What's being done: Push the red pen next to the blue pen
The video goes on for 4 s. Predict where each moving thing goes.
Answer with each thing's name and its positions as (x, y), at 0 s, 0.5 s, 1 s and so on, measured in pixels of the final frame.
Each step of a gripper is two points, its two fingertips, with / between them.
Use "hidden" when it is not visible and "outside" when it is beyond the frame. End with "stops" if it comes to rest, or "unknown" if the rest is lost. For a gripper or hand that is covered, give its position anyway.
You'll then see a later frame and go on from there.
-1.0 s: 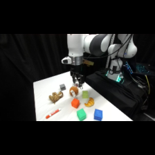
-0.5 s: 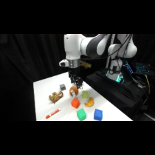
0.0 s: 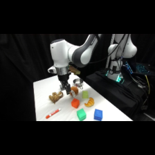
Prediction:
black robot gripper: (66, 92)/(69, 94) (58, 99)/(59, 100) (51, 102)/(52, 103) (48, 107)/(49, 108) (48, 108)/(49, 109) (51, 114)/(52, 115) outside outside outside

